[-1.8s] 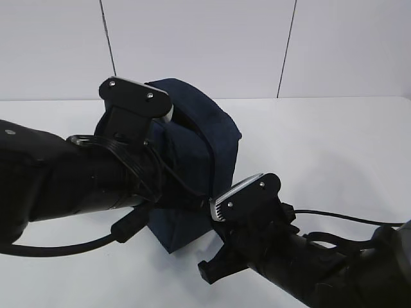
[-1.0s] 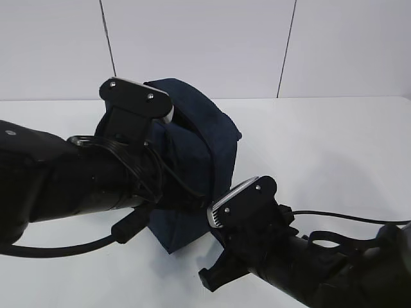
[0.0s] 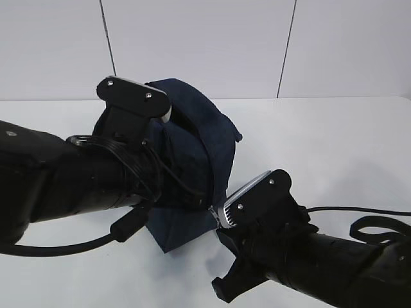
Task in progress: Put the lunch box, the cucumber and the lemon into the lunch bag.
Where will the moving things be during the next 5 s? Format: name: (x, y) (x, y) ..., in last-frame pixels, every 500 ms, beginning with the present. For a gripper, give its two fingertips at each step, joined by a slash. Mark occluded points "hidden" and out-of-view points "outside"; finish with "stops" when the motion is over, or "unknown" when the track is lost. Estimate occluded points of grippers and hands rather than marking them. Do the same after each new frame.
navy blue lunch bag: (171, 160) (170, 160) (169, 160) (168, 160) (167, 160) (167, 159) (167, 159) (165, 158) stops
robot's left gripper: (180, 179)/(180, 179) (180, 179)/(180, 179) (177, 178)/(177, 178) (174, 176)/(174, 176) (172, 176)/(172, 176) (172, 176)/(172, 176) (172, 176)/(172, 176) (171, 175)/(171, 175) (171, 176)/(171, 176) (165, 173)/(165, 173) (166, 174)/(166, 174)
robot's right gripper: (222, 236)/(223, 236) (223, 238)/(223, 238) (212, 229)/(212, 229) (214, 226)/(215, 226) (211, 215)/(212, 215) (210, 200)/(210, 199) (211, 193)/(212, 192) (206, 169)/(207, 169) (207, 158)/(207, 157) (197, 138)/(197, 137) (188, 121)/(188, 120)

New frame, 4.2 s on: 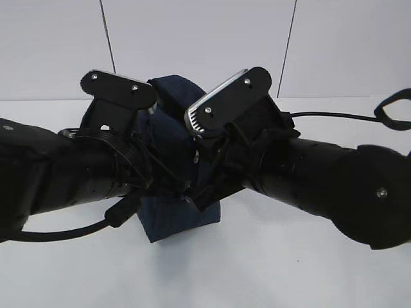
navy blue lunch bag: (163, 157) (164, 157) (164, 157) (164, 157) (166, 156) (165, 158) (164, 162) (163, 164) stops
robot's left gripper: (167, 174)/(167, 174) (164, 173)/(164, 173) (166, 175)/(166, 175) (160, 179)/(160, 179) (142, 176)/(142, 176) (149, 182)/(149, 182) (149, 184)/(149, 184) stops
robot's right gripper: (201, 147)/(201, 146) (192, 131)/(192, 130) (189, 123)/(190, 123) (186, 132)/(186, 131) (193, 134)/(194, 133) (187, 136)/(187, 135) (179, 125)/(179, 125) (171, 100)/(171, 99) (161, 87)/(162, 87) (150, 77)/(151, 77) (139, 74)/(139, 74)

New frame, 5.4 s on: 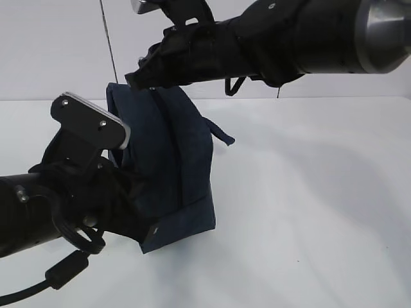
navy blue lunch bag: (162, 166) (162, 167) (165, 165) (167, 164) (172, 160) (164, 160) (139, 160) (120, 157) (114, 156) (108, 157) (105, 156)
robot's left gripper: (149, 188)/(149, 188) (151, 192)/(151, 192) (153, 195)/(153, 195) (152, 195)/(152, 195) (151, 194)/(151, 194) (131, 181)/(131, 181) (85, 160)/(85, 160) (40, 137)/(40, 137) (41, 127)/(45, 128) (13, 83)/(46, 90) (76, 99)/(100, 119)
robot's right gripper: (146, 67)/(147, 67) (136, 64)/(137, 64) (137, 59)/(138, 59) (156, 54)/(156, 54) (160, 56)/(161, 56) (183, 72)/(183, 72) (187, 90)/(188, 89) (183, 111)/(183, 111) (162, 122)/(163, 122) (154, 125)/(154, 125) (147, 117)/(148, 117)

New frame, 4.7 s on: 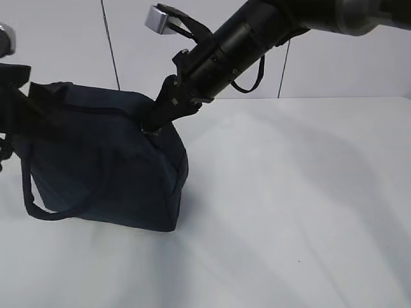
navy blue lunch bag: (105, 157) (105, 155) (103, 156) (101, 156) (101, 157) (103, 159) (99, 153) (95, 146) (94, 139) (90, 138) (85, 139)
robot's left gripper: (37, 79)/(68, 91) (90, 115)/(109, 138) (86, 130)/(98, 153) (82, 141)/(86, 151) (85, 147)/(85, 148) (88, 148)/(88, 148) (72, 135)/(72, 136) (70, 133)/(70, 133) (62, 110)/(62, 110) (55, 107)/(55, 107) (53, 107)/(53, 107)
robot's right gripper: (149, 123)/(149, 122) (147, 115)/(147, 115) (148, 120)/(148, 120) (147, 111)/(147, 111) (162, 109)/(162, 109) (162, 109)/(162, 109) (157, 96)/(158, 96) (153, 89)/(153, 89) (148, 76)/(148, 77) (167, 97)/(168, 97) (168, 131)/(169, 131)

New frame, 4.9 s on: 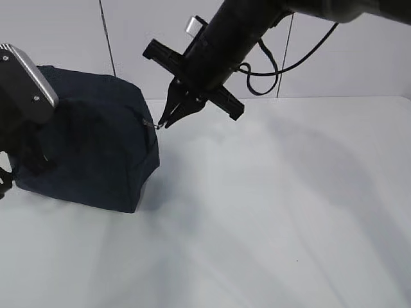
navy blue lunch bag: (85, 139) (84, 139) (82, 139) (81, 139) (76, 133) (76, 133) (85, 139) (94, 144) (111, 151) (118, 154) (132, 161)
robot's left gripper: (53, 107)/(54, 107) (51, 107)/(52, 107) (50, 107)/(50, 107) (48, 108)/(48, 108) (44, 105)/(44, 105) (45, 108)/(45, 108) (63, 118)/(64, 118) (80, 127)/(80, 127) (97, 135)/(97, 135) (100, 143)/(100, 143) (127, 151)/(127, 151)
robot's right gripper: (169, 121)/(169, 121) (168, 148)/(168, 148) (168, 150)/(168, 150) (167, 150)/(167, 150) (143, 136)/(161, 136) (179, 137)/(190, 125) (161, 137)/(169, 126) (192, 159)/(200, 148) (210, 194)/(216, 180) (208, 176)/(215, 162) (216, 170)/(222, 155)

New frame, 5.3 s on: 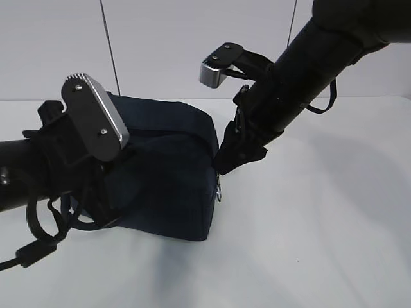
robot's left gripper: (136, 156)/(136, 156) (141, 160)/(141, 160) (128, 159)/(149, 183) (114, 131)/(140, 152) (68, 109)/(92, 123) (10, 52)/(29, 60) (16, 59)/(31, 69) (17, 58)/(31, 68) (18, 56)/(32, 65) (16, 52)/(31, 61) (16, 52)/(31, 61)
robot's right gripper: (217, 167)/(224, 152) (218, 168)/(224, 152) (217, 167)/(224, 152) (217, 165)/(225, 151) (217, 151)/(226, 137) (244, 135)/(255, 121) (309, 89)/(325, 74) (358, 11)/outside outside outside outside

